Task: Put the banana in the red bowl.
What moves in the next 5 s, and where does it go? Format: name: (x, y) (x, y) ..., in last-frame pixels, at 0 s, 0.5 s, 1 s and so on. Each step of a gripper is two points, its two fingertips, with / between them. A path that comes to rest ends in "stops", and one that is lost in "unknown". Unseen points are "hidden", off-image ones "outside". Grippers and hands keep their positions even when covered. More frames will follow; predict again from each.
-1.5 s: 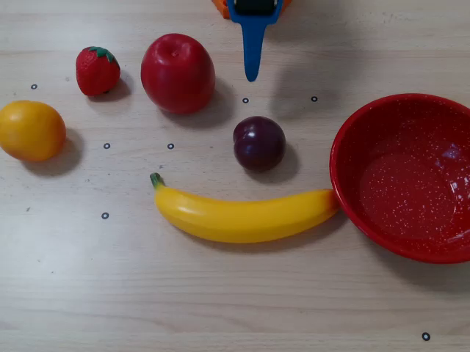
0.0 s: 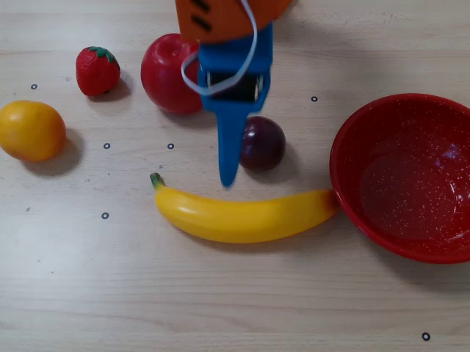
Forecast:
yellow banana: (244, 217) (244, 217) (244, 217) (244, 217) (244, 217) (244, 217) (244, 217) (244, 217) (241, 212) (238, 205) (231, 198)
blue robot gripper: (227, 184)/(232, 126) (229, 244)/(235, 164) (237, 276)/(242, 185) (250, 291)/(252, 194) (248, 294)/(250, 195) (242, 283)/(246, 195) (240, 268)/(245, 194) (231, 258)/(236, 194) (229, 249)/(234, 194) (223, 242)/(230, 188) (213, 236)/(220, 181)

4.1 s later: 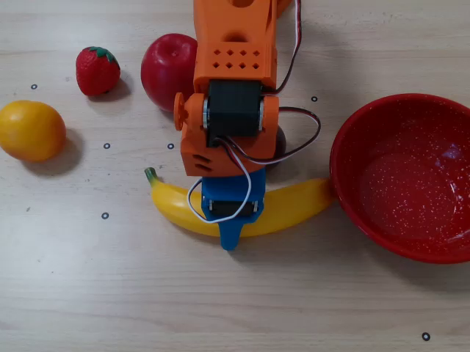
yellow banana: (240, 210) (237, 203) (228, 198) (211, 184) (253, 163) (360, 155) (397, 161) (428, 168) (433, 166) (433, 163) (432, 161)
blue robot gripper: (228, 248)/(234, 194) (222, 241)/(229, 186) (207, 236)/(215, 180) (181, 224)/(193, 168) (236, 204)/(236, 152) (381, 195)/(353, 147) (434, 189)/(386, 144) (456, 166)/(414, 137) (385, 129)/(368, 113) (300, 88)/(297, 79) (259, 87)/(259, 78)

